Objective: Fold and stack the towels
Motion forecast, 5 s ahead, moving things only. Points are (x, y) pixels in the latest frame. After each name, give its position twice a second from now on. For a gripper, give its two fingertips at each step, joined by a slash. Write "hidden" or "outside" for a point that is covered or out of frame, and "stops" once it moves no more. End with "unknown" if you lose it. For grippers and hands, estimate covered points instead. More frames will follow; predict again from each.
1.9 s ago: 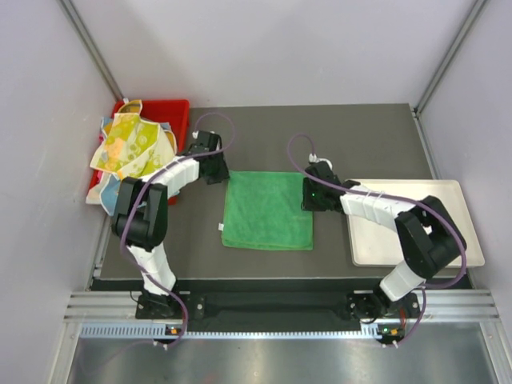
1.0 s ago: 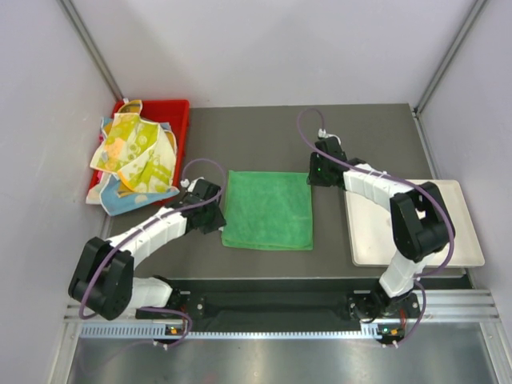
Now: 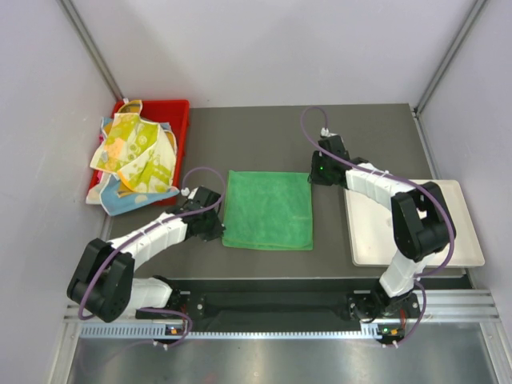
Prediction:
green towel: (268, 210) (268, 210) (268, 210) (268, 210) (268, 210) (268, 210) (268, 210) (268, 210) (268, 210) (268, 210) (264, 197)
robot's left gripper: (222, 235)/(222, 234) (223, 234)/(223, 234) (223, 235)/(223, 235) (221, 240)/(221, 240) (222, 201)/(231, 198) (221, 182)/(231, 180) (225, 176)/(233, 174) (227, 175)/(231, 174) (229, 174)/(230, 174) (229, 174)/(229, 174) (229, 166)/(229, 166)
robot's right gripper: (310, 179)/(315, 180) (311, 178)/(316, 179) (311, 177)/(316, 178) (311, 178)/(316, 179) (309, 182)/(317, 183) (307, 180)/(314, 181) (307, 178)/(315, 179) (307, 177)/(314, 178) (307, 176)/(313, 176) (307, 175)/(310, 175) (309, 171)/(309, 171)

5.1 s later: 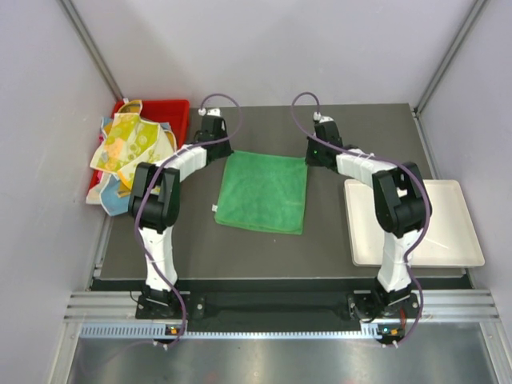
robot's left gripper: (228, 151)/(228, 151) (224, 145)/(224, 145) (217, 158)/(217, 158) (213, 171)/(213, 171) (213, 185)/(213, 185) (214, 194)/(214, 194) (213, 193)/(213, 193) (207, 197)/(213, 195) (224, 188)/(227, 188) (225, 205)/(227, 205) (225, 204)/(227, 204)
robot's right gripper: (307, 160)/(307, 160) (309, 152)/(309, 152) (301, 177)/(301, 177) (299, 186)/(299, 186) (300, 195)/(300, 195) (300, 203)/(300, 203) (301, 205)/(301, 205) (300, 209)/(306, 210) (286, 202)/(295, 202) (301, 219)/(301, 219) (298, 211)/(306, 212)

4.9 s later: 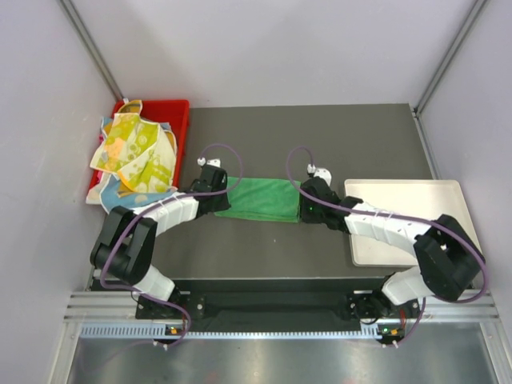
robot's left gripper: (225, 205)/(227, 205) (224, 184)/(227, 183) (222, 186)/(224, 185) (222, 185)/(224, 185) (219, 180)/(225, 179) (229, 205)/(233, 205) (230, 207)/(233, 207) (269, 191)/(280, 191) (288, 204)/(300, 204) stops
robot's right gripper: (299, 214)/(306, 214) (294, 207)/(302, 207) (296, 209)/(298, 209) (301, 215)/(302, 215) (302, 213)/(312, 214) (301, 202)/(312, 203) (295, 202)/(306, 204) (326, 163)/(340, 168) (360, 162)/(375, 167) (360, 169)/(375, 173) (360, 169)/(375, 173)

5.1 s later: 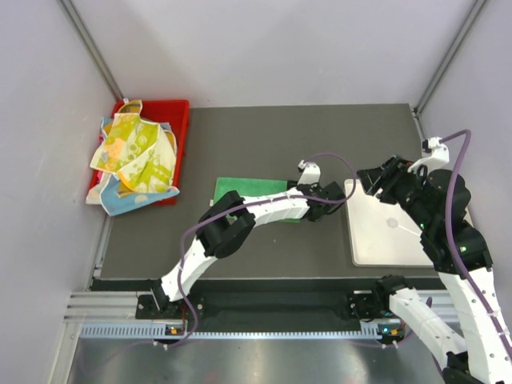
green towel: (258, 199) (258, 199) (280, 214) (312, 219) (344, 222) (369, 222) (379, 221) (387, 221) (390, 221) stops
robot's left gripper: (286, 201)/(299, 201) (290, 202)/(290, 202) (310, 222)/(310, 222) (363, 207)/(363, 207) (388, 213)/(388, 213) (411, 208)/(411, 208) (419, 206)/(419, 206) (427, 202)/(427, 202) (425, 204)/(425, 204) (421, 207)/(429, 203) (415, 213)/(424, 208)
robot's right gripper: (360, 169)/(375, 173) (360, 170)/(374, 173) (363, 167)/(378, 171) (369, 166)/(385, 170) (385, 165)/(401, 169) (390, 167)/(407, 170) (396, 167)/(413, 170) (398, 167)/(416, 170) (398, 167)/(416, 170) (399, 167)/(417, 170) (402, 165)/(420, 169)

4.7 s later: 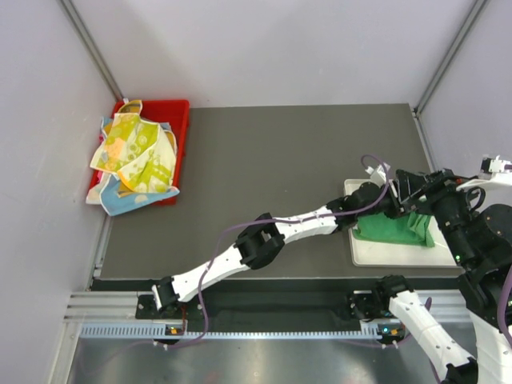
robot's left gripper: (419, 210)/(427, 205) (414, 212)/(424, 207) (406, 209)/(415, 203) (400, 212)/(407, 206) (390, 207)/(398, 203) (327, 198)/(338, 196) (190, 148)/(200, 141) (145, 153)/(155, 146) (144, 150)/(155, 143) (146, 156)/(152, 152) (149, 159)/(149, 159)
robot's right gripper: (400, 166)/(419, 170) (403, 162)/(422, 168) (401, 163)/(424, 171) (413, 172)/(438, 181) (408, 171)/(432, 181) (359, 164)/(381, 171) (303, 163)/(322, 165) (283, 172)/(300, 173) (280, 175)/(297, 175) (277, 177)/(293, 177) (275, 178)/(292, 177)

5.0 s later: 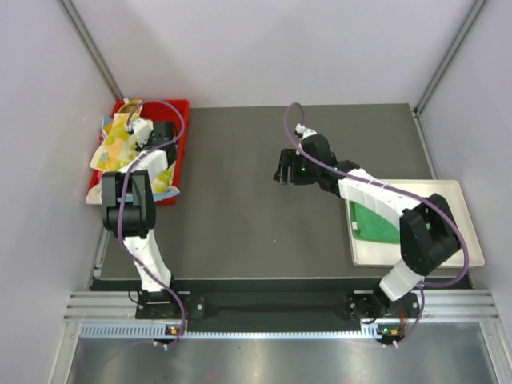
yellow-green patterned towel: (134, 154) (139, 152) (196, 166) (252, 206) (259, 214) (262, 218) (262, 217) (262, 217) (262, 217) (271, 205) (265, 205)
robot's left gripper: (149, 160)/(149, 160) (169, 151)/(169, 151) (260, 175)/(260, 175) (298, 251)/(298, 251) (260, 223)/(273, 222) (212, 195)/(223, 190) (211, 191)/(221, 187) (211, 189)/(220, 185) (218, 184)/(218, 184) (226, 166)/(226, 166) (224, 179)/(224, 179)
robot's right gripper: (275, 178)/(291, 177) (276, 177)/(293, 176) (301, 166)/(319, 168) (305, 170)/(322, 172) (279, 176)/(295, 175) (270, 177)/(284, 174) (275, 178)/(279, 177) (276, 178)/(278, 177) (278, 177)/(278, 177) (289, 154)/(289, 154) (298, 157)/(298, 157)

